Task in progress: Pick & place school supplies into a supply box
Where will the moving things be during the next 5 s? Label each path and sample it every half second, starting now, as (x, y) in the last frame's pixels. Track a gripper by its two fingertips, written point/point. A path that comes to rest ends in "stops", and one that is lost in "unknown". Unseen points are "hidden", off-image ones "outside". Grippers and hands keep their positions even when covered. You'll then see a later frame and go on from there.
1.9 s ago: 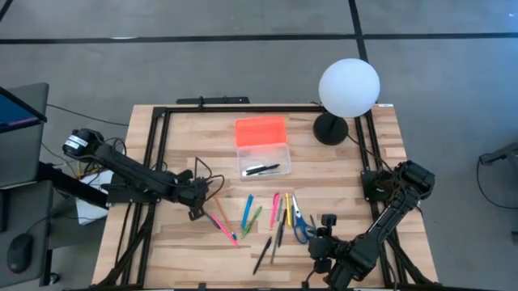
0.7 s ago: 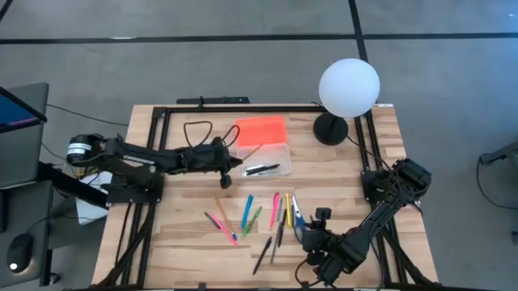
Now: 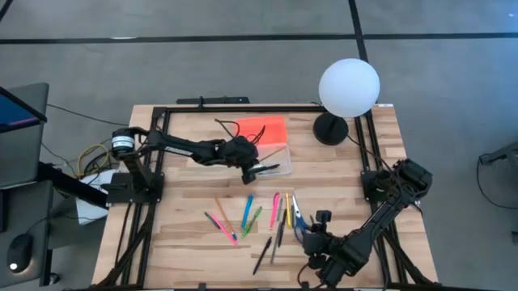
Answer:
robot's left gripper: (258, 162)/(258, 162) (253, 161)/(254, 162) (252, 158)/(254, 163) (249, 164)/(251, 170) (231, 177)/(232, 185) (227, 184)/(228, 191) stops

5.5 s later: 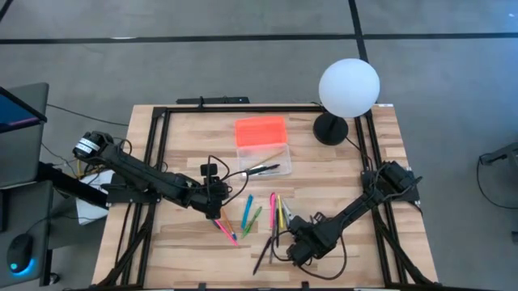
blue-handled scissors: (295, 222) (301, 220) (293, 200) (280, 175) (270, 155) (269, 159) stops
robot's left gripper: (227, 184)/(227, 192) (226, 184)/(227, 192) (218, 184)/(220, 191) (211, 189)/(212, 196) (210, 190)/(212, 197) (210, 190)/(212, 197) (210, 190)/(212, 197) (209, 193)/(211, 200) (210, 212)/(210, 219) stops
robot's right gripper: (303, 236)/(305, 233) (305, 229)/(307, 225) (297, 210)/(298, 207) (293, 172)/(294, 169) (283, 159)/(283, 155) (279, 163)/(279, 159) (280, 163)/(279, 158) (280, 163)/(280, 154) (278, 177)/(277, 168) (285, 208)/(284, 200) (296, 226)/(296, 218)

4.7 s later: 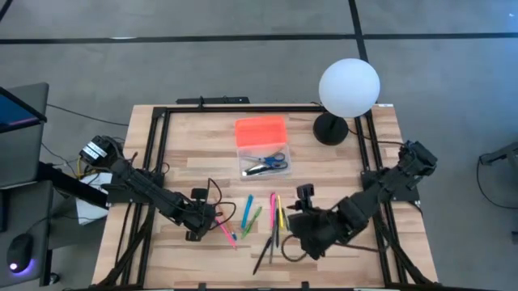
short dark blue pencil: hidden hidden hidden hidden hidden hidden hidden (241, 187) (248, 175) (257, 162) (258, 156)
robot's left gripper: (208, 213)/(208, 220) (212, 214)/(211, 221) (212, 213)/(211, 220) (212, 214)/(211, 218) (211, 215)/(211, 217) (212, 215)/(212, 218) (213, 215)/(213, 217) (230, 196)/(230, 198) (251, 167)/(251, 168) (256, 157)/(256, 158) (255, 150)/(256, 151)
robot's right gripper: (289, 216)/(288, 208) (302, 230)/(302, 223) (317, 229)/(320, 222) stops

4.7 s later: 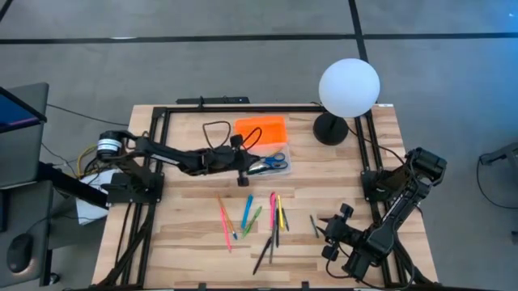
short green pencil: (314, 226) (314, 226) (314, 226) hidden hidden hidden hidden hidden hidden hidden (299, 211)
robot's left gripper: (260, 156)/(260, 157) (255, 152)/(255, 154) (254, 153)/(256, 158) (242, 173)/(242, 179) (231, 186)/(231, 193) (230, 192)/(229, 199) stops
robot's right gripper: (317, 226)/(320, 220) (317, 226)/(320, 220) (313, 222)/(316, 216) (313, 219)/(318, 215) (310, 224)/(315, 220) (314, 228)/(318, 223) (323, 234)/(328, 229) (324, 232)/(326, 229) (323, 228)/(323, 228) (316, 219)/(316, 219) (308, 214)/(308, 214)

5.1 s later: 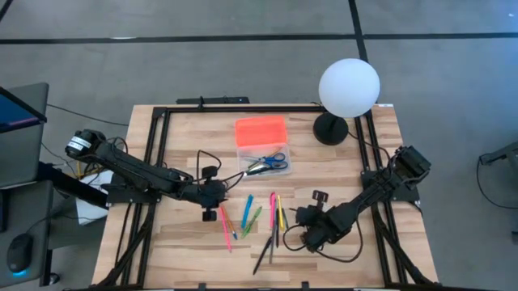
short green pencil: (299, 211) hidden (269, 157) (271, 154) stops
robot's left gripper: (227, 192)/(228, 199) (223, 194)/(223, 200) (222, 196)/(222, 202) (222, 195)/(222, 202) (224, 203)/(223, 209) (232, 218)/(229, 224) (241, 231)/(237, 236) (242, 231)/(238, 237) (238, 235)/(234, 239) (239, 235)/(235, 239) (238, 233)/(236, 235)
robot's right gripper: (304, 212)/(304, 212) (282, 182)/(282, 182) (278, 160)/(278, 159) (277, 155)/(279, 151) (274, 175)/(275, 170) (277, 204)/(277, 199) (288, 215)/(288, 210) (293, 218)/(293, 213) stops

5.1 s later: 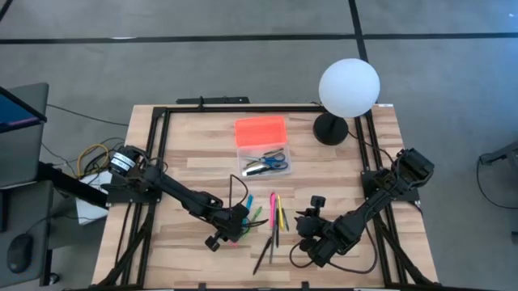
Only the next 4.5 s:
robot's left gripper: (238, 233)/(236, 235) (239, 231)/(237, 234) (246, 213)/(245, 215) (252, 199)/(251, 201) (263, 172)/(263, 173) (281, 141)/(281, 142) (280, 144)/(280, 145) (276, 149)/(276, 150) (276, 150)/(276, 154) (271, 157)/(271, 163)

